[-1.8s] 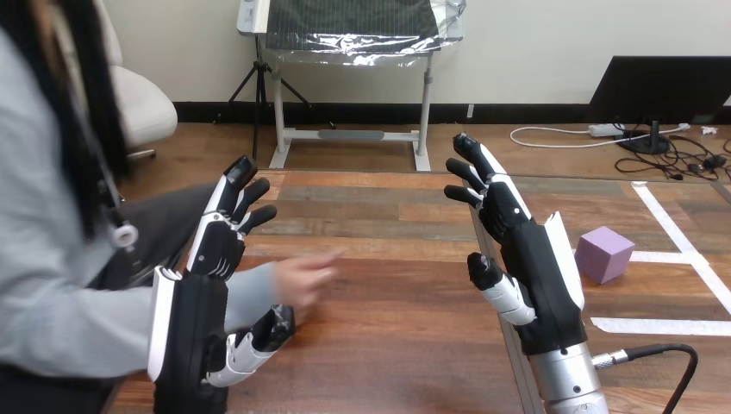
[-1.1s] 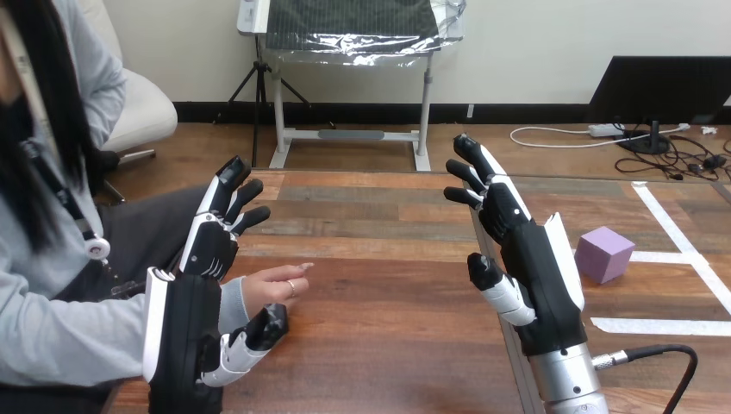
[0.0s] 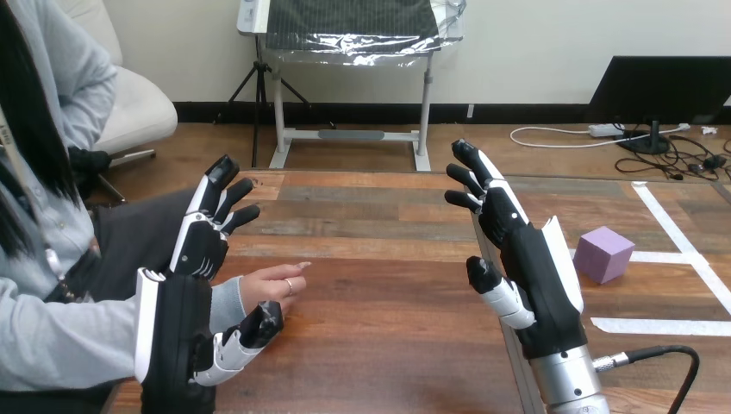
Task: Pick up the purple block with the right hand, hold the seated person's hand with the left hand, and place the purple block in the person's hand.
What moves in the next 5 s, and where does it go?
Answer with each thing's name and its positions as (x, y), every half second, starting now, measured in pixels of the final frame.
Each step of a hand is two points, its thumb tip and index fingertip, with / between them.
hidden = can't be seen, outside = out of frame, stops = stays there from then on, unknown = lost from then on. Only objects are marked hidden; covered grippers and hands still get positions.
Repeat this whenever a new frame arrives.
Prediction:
left robot hand: (272, 306)/(228, 159) (270, 305)/(227, 159) (272, 304)/(227, 159) (270, 303)/(227, 159) (269, 304)/(227, 159) (268, 305)/(228, 160) (268, 306)/(228, 160) (269, 306)/(232, 160) (265, 308)/(228, 159) (260, 310)/(225, 158) (251, 311)/(217, 159)
right robot hand: (473, 262)/(457, 144) (477, 256)/(465, 145) (495, 224)/(491, 127) (510, 181)/(517, 92) (525, 151)/(545, 73) (539, 147)/(571, 82) (544, 152)/(584, 97) (543, 158)/(591, 107) (545, 170)/(593, 124) (552, 188)/(602, 152) (552, 216)/(603, 186)

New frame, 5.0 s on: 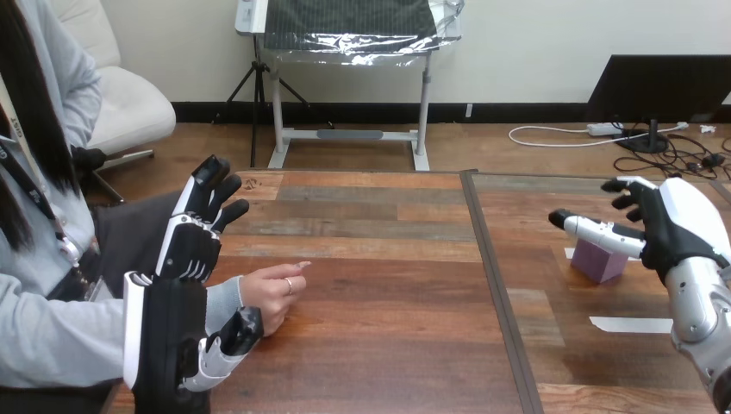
purple block: (603, 254) (601, 254) (600, 255) (600, 255) (600, 256) (600, 256) (600, 256) (595, 255) (586, 258) (572, 262) (564, 262)
right robot hand: (552, 216)/(603, 186) (554, 233)/(608, 206) (551, 244)/(603, 213) (547, 254)/(599, 220) (544, 264)/(595, 228) (544, 264)/(595, 229) (543, 264)/(595, 229) (540, 261)/(592, 224) (535, 256)/(584, 218) (525, 253)/(571, 215) (518, 256)/(560, 218)

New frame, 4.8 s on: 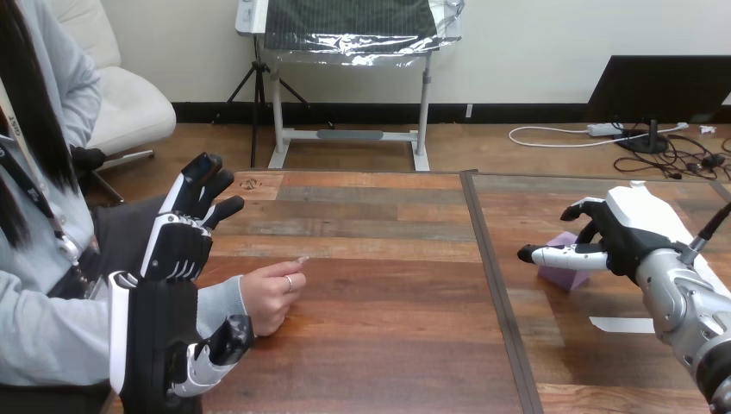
right robot hand: (520, 254)/(563, 217) (515, 259)/(554, 220) (512, 262)/(548, 221) (516, 256)/(550, 213) (518, 237)/(553, 198) (519, 213)/(553, 171) (525, 177)/(562, 119) (541, 150)/(578, 84) (548, 149)/(589, 83) (547, 158)/(593, 96) (527, 184)/(576, 127)

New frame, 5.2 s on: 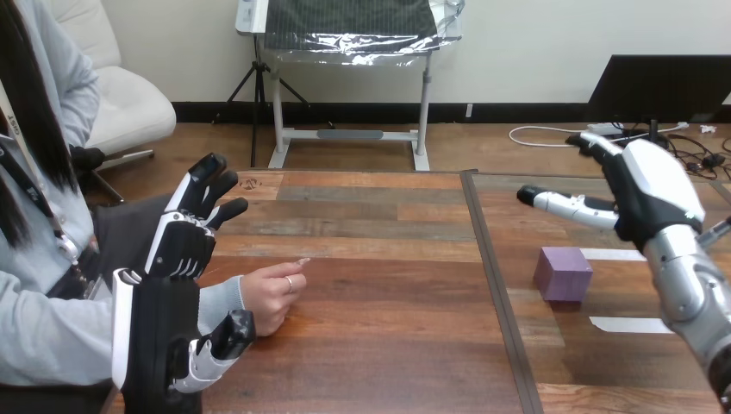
purple block: (562, 273) (562, 273) (562, 273) (562, 273) (562, 273) (562, 273) (562, 273) (560, 277) (558, 281) (557, 292) (556, 293)
left robot hand: (243, 315)/(216, 157) (244, 318)/(215, 157) (238, 320)/(209, 157) (239, 320)/(209, 157) (238, 319)/(202, 156) (240, 322)/(203, 157) (238, 326)/(203, 161) (235, 329)/(201, 162) (231, 331)/(197, 162) (225, 334)/(193, 163) (217, 337)/(184, 164)
right robot hand: (520, 194)/(569, 140) (513, 213)/(563, 165) (511, 224)/(562, 184) (512, 237)/(563, 197) (505, 248)/(555, 210) (503, 258)/(553, 220) (503, 270)/(551, 232) (502, 277)/(548, 241) (501, 282)/(545, 249) (508, 294)/(555, 260) (510, 293)/(559, 260)

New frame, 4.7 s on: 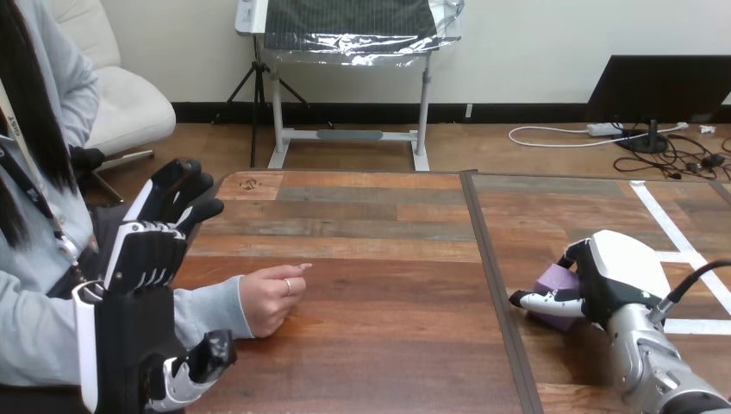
purple block: (557, 297) (555, 290) (552, 282) (553, 272) (539, 263) (528, 244) (526, 221) (524, 209) (520, 207) (512, 207) (511, 201)
left robot hand: (222, 335)/(191, 164) (214, 338)/(180, 165) (207, 340)/(169, 167) (206, 340)/(167, 166) (238, 324)/(190, 164) (256, 313)/(202, 172) (277, 306)/(211, 173) (278, 308)/(212, 181) (272, 322)/(212, 197) (261, 321)/(231, 196) (251, 323)/(238, 210)
right robot hand: (512, 298)/(561, 264) (508, 289)/(558, 257) (504, 279)/(556, 250) (508, 263)/(562, 244) (499, 247)/(551, 236) (490, 226)/(540, 216) (489, 203)/(537, 193) (488, 191)/(535, 180) (485, 188)/(532, 178) (477, 188)/(525, 177) (476, 183)/(523, 172)
person's hand: (311, 265)/(305, 286) (311, 266)/(306, 286) (312, 266)/(306, 286) (311, 269)/(306, 288) (312, 273)/(306, 293) (313, 276)/(307, 294) (313, 277)/(307, 295) (315, 278)/(308, 295) (316, 279)/(309, 296) stops

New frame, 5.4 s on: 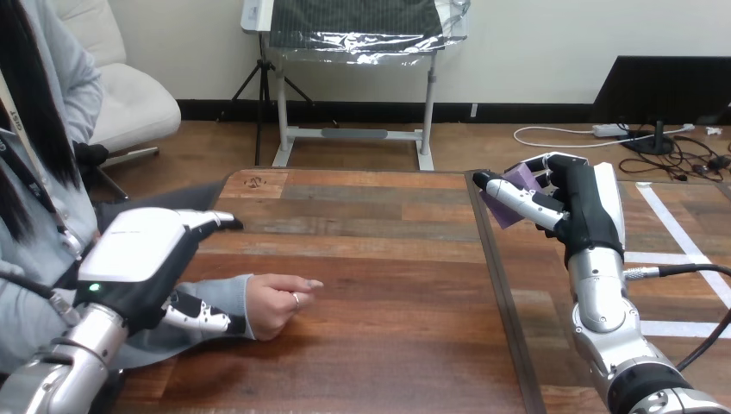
purple block: (512, 196) (512, 190) (513, 185) (513, 181) (513, 176) (512, 173) (508, 176) (504, 179) (492, 191) (473, 203) (451, 213)
left robot hand: (243, 325)/(241, 225) (241, 332)/(240, 241) (239, 339)/(240, 258) (236, 337)/(235, 262) (232, 333)/(229, 264) (230, 329)/(224, 265) (230, 328)/(225, 264) (230, 327)/(226, 263) (233, 326)/(228, 263) (243, 324)/(236, 259) (258, 321)/(248, 252)
right robot hand: (476, 177)/(523, 166) (478, 169)/(524, 160) (480, 162)/(525, 154) (481, 156)/(525, 150) (482, 151)/(525, 145) (481, 149)/(524, 142) (476, 154)/(520, 145) (470, 160)/(517, 147) (457, 175)/(503, 160) (438, 188)/(482, 173) (416, 199)/(459, 182)
person's hand: (322, 285)/(313, 300) (327, 292)/(315, 304) (332, 298)/(317, 309) (335, 300)/(319, 310) (337, 300)/(321, 311) (338, 299)/(323, 311) (338, 297)/(324, 309) (338, 294)/(324, 308) (336, 274)/(334, 300) (340, 254)/(354, 297) (348, 236)/(379, 299)

